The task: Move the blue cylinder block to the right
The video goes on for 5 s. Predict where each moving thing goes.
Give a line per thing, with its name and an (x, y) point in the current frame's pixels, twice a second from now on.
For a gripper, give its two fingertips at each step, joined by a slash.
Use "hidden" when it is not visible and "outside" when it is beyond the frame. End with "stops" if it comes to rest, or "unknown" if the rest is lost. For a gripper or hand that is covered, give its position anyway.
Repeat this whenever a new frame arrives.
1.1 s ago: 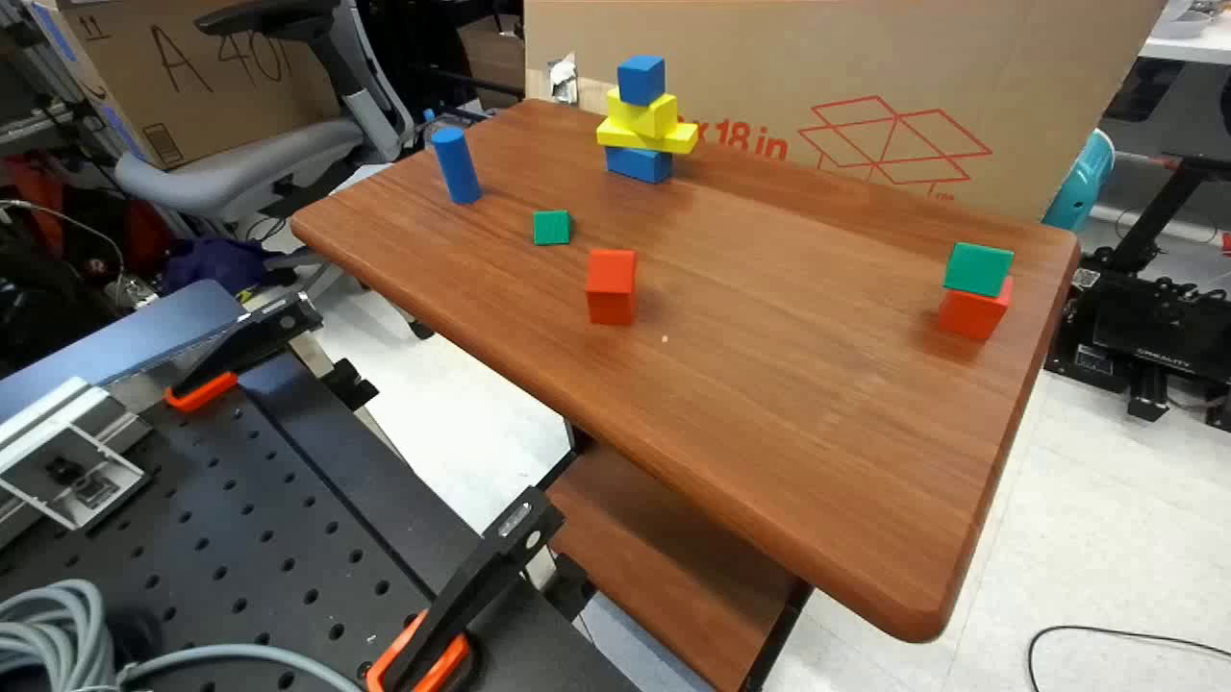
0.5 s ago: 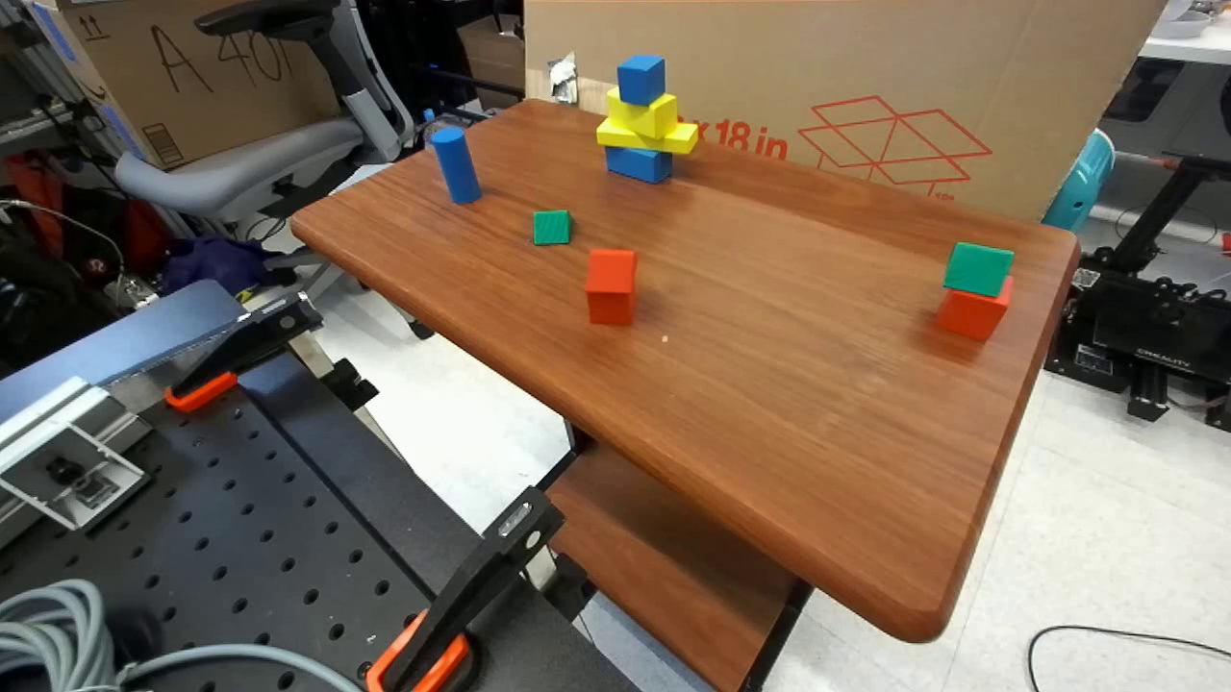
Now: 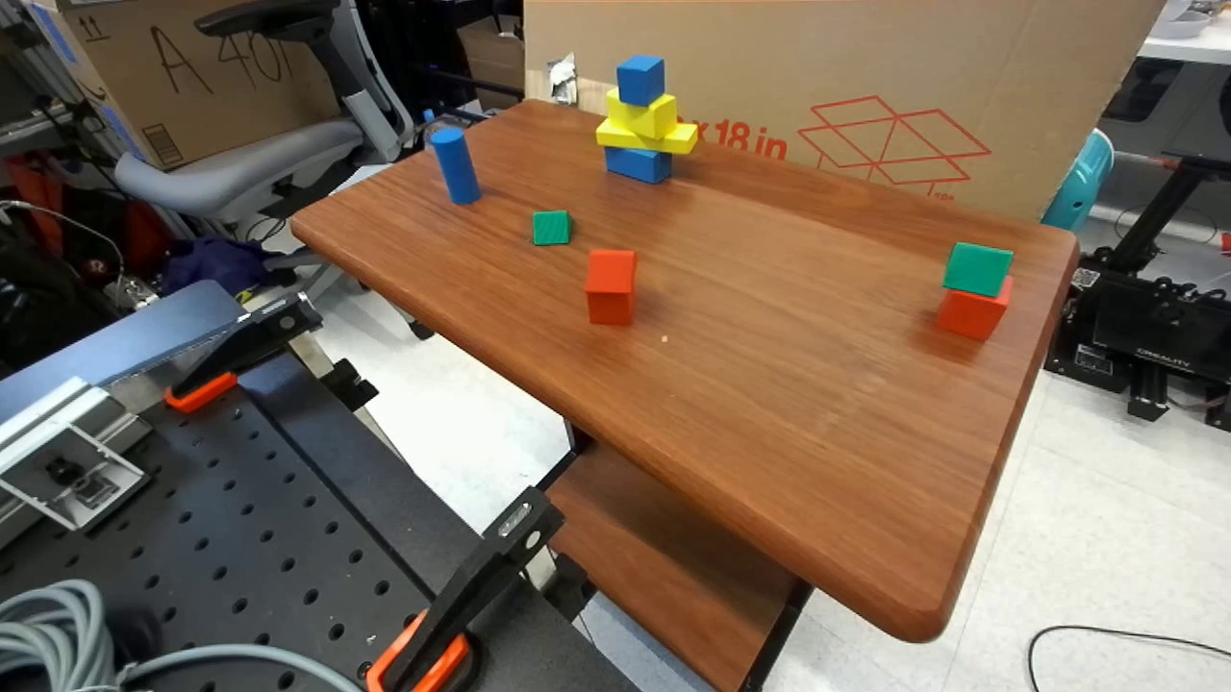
blue cylinder block: (456, 165) (456, 165) (456, 165) (456, 165) (454, 164) (452, 163) (452, 163) (456, 162) (462, 159) (468, 156) (482, 79)
black Robotiq gripper: outside outside outside (489, 133)/(596, 121) (446, 143)/(545, 136) (413, 138)/(510, 132) (415, 144)/(510, 141) (426, 150)/(509, 149) (438, 154)/(503, 153) (450, 157)/(496, 157) (456, 82)/(516, 79)

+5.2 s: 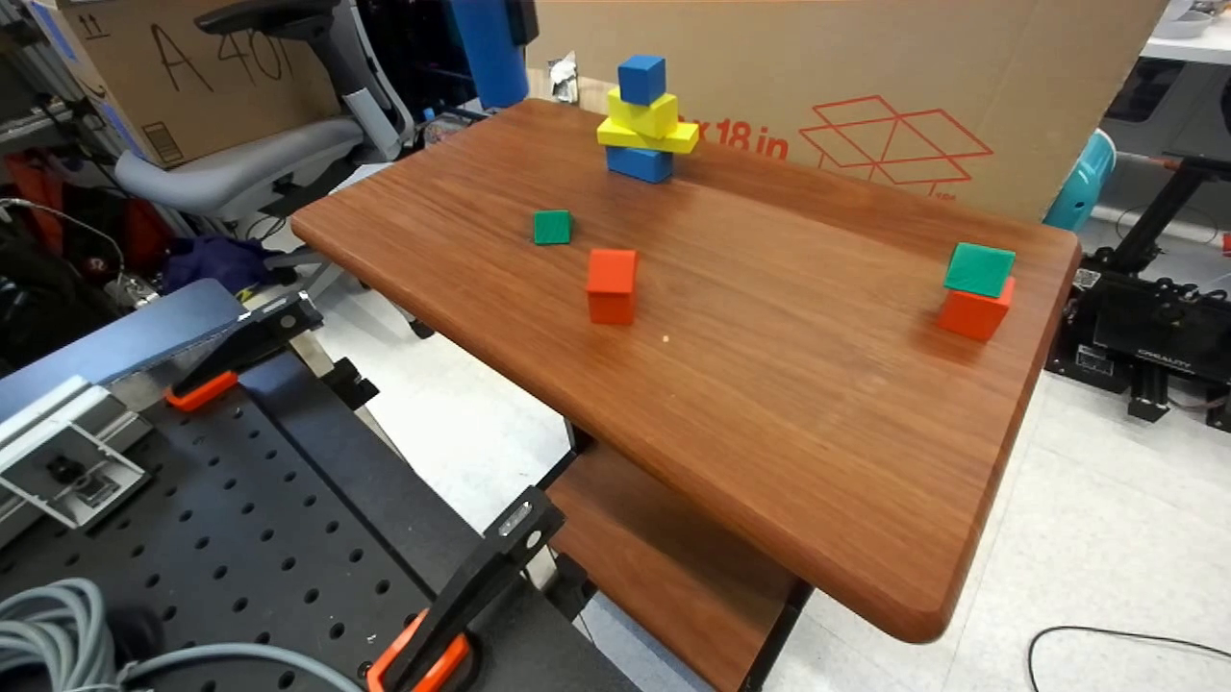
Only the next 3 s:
blue cylinder block: (489, 40) (674, 4) (792, 65) (827, 148) (841, 191) (850, 201) (850, 202)
black Robotiq gripper: (458, 44)/(527, 40) outside (773, 75)/(837, 88) (800, 145)/(853, 160) (816, 187)/(866, 201) (819, 194)/(885, 209) (786, 139)/(910, 159)

